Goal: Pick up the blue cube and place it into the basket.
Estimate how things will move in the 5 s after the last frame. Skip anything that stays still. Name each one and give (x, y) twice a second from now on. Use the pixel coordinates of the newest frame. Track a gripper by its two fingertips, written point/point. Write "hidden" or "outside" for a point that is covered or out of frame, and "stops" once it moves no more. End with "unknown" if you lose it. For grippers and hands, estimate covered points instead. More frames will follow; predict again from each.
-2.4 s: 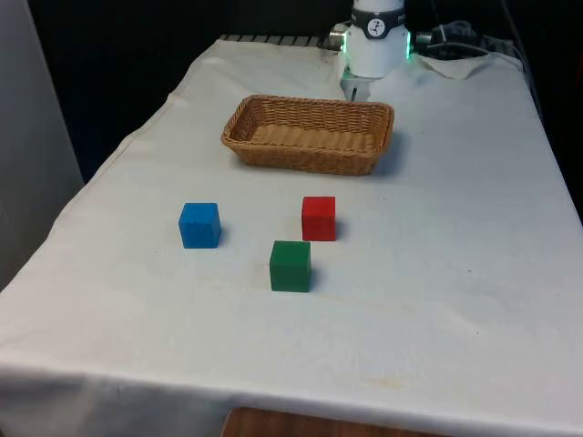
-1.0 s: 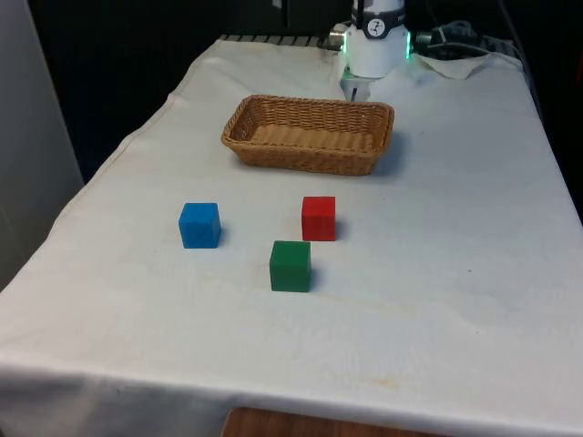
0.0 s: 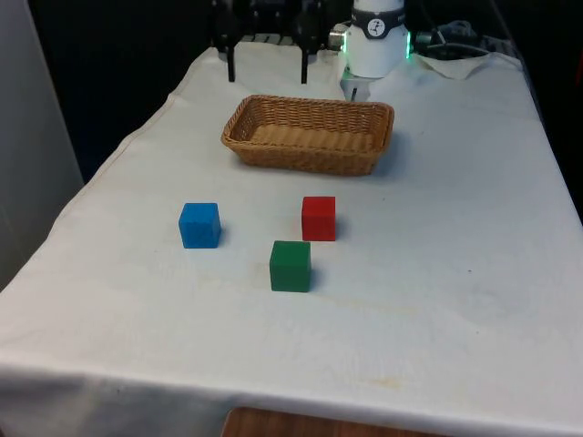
black two-finger gripper: (231, 81)/(304, 83) (203, 106)/(275, 108) (174, 130)/(246, 133) (170, 152)/(240, 153) (161, 175)/(228, 174) (154, 191)/(219, 190) (160, 200)/(223, 199) (169, 212)/(230, 210) (173, 229)/(234, 227) (174, 235)/(230, 234) (178, 232)/(219, 233)

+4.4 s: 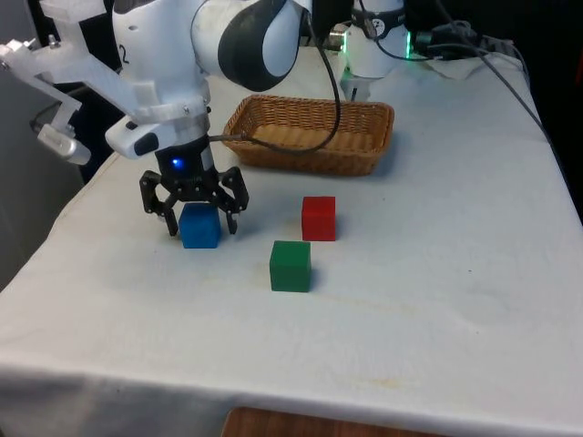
blue cube: (200, 225) (199, 225) (191, 201) (185, 174) (183, 135) (186, 95) (191, 68) (202, 54) (214, 42) (226, 27) (234, 18)
black two-finger gripper: (173, 235)/(232, 233) (179, 237)/(220, 238) (173, 213)/(214, 214) (167, 187)/(209, 187) (164, 149)/(208, 148) (167, 109)/(211, 107) (172, 82)/(217, 80) (183, 68)/(227, 66) (196, 57)/(239, 54) (208, 41)/(249, 39) (216, 32)/(257, 30)

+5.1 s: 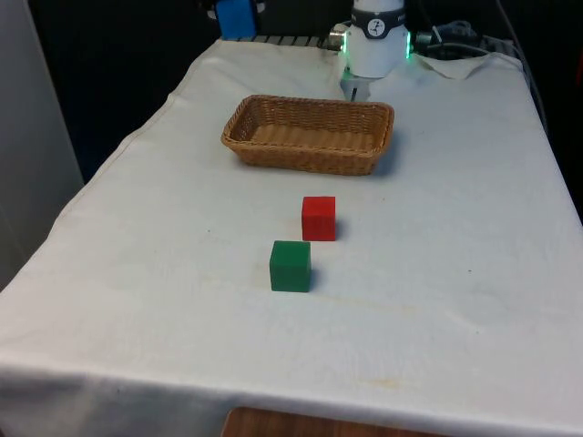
blue cube: (236, 16) (236, 10) (242, 5) (264, 2) (280, 18) (293, 37) (306, 61) (315, 90) (320, 114) (321, 128) (322, 132)
black two-finger gripper: (218, 30)/(259, 28) (218, 23)/(257, 21) (224, 17)/(262, 16) (246, 14)/(283, 13) (263, 29)/(299, 29) (277, 49)/(312, 48) (290, 72)/(325, 71) (298, 100)/(333, 100) (304, 124)/(338, 124) (304, 138)/(338, 139) (301, 141)/(343, 143)

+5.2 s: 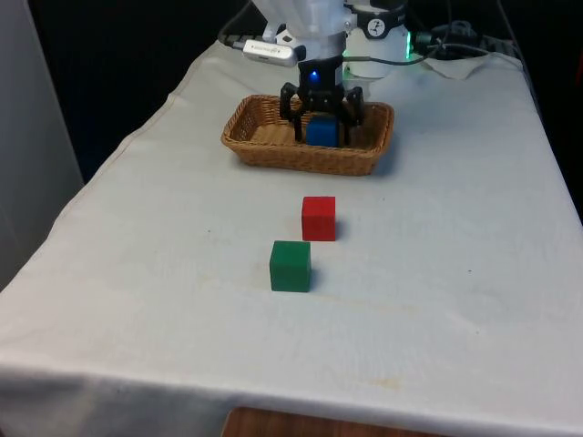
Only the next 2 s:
black two-finger gripper: (299, 140)/(347, 143) (299, 126)/(350, 128) (299, 108)/(352, 109) (288, 109)/(344, 110) (277, 110)/(336, 110)

